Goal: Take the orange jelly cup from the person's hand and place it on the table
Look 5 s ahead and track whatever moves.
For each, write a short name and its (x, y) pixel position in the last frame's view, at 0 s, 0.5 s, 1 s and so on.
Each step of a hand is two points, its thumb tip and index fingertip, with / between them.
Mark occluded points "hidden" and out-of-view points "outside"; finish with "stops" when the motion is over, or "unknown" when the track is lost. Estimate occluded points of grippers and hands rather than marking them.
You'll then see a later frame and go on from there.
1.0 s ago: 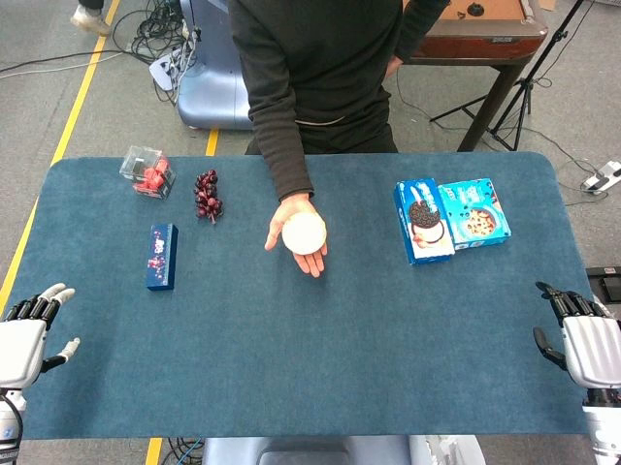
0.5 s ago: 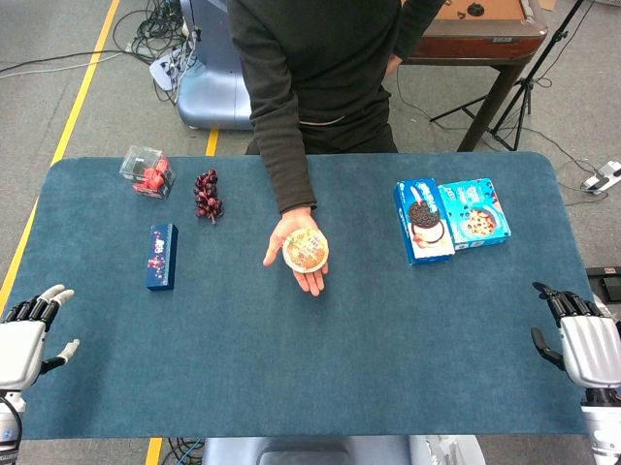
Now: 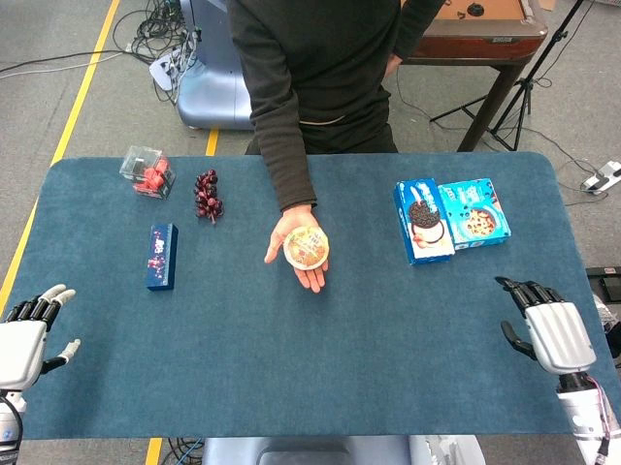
orange jelly cup: (306, 248) (308, 246) (309, 246) (308, 246) (307, 246) (312, 245) (343, 238) (377, 253) (384, 265) (384, 266) (383, 257)
left robot hand: (79, 341)/(75, 292) (77, 343)/(72, 294) (75, 345)/(70, 295) (72, 348)/(66, 298) (68, 350)/(62, 300) (67, 350)/(60, 301) (69, 348)/(64, 299) stops
right robot hand: (504, 323)/(496, 278) (418, 309)/(397, 257) (364, 296)/(335, 240) (322, 279)/(288, 224) (305, 270)/(276, 221) (314, 265)/(291, 228) (341, 260)/(318, 218) (376, 274)/(356, 234) (384, 285)/(366, 249) (383, 282)/(365, 243) (407, 264)/(390, 217)
person's outstretched hand: (267, 262)/(308, 287) (267, 261)/(309, 286) (269, 261)/(310, 285) (268, 261)/(310, 285) (268, 260)/(309, 284) (273, 259)/(315, 282) (270, 255)/(312, 278) (264, 254)/(305, 277) (266, 248)/(306, 270) (259, 240)/(298, 261) (260, 239)/(286, 256)

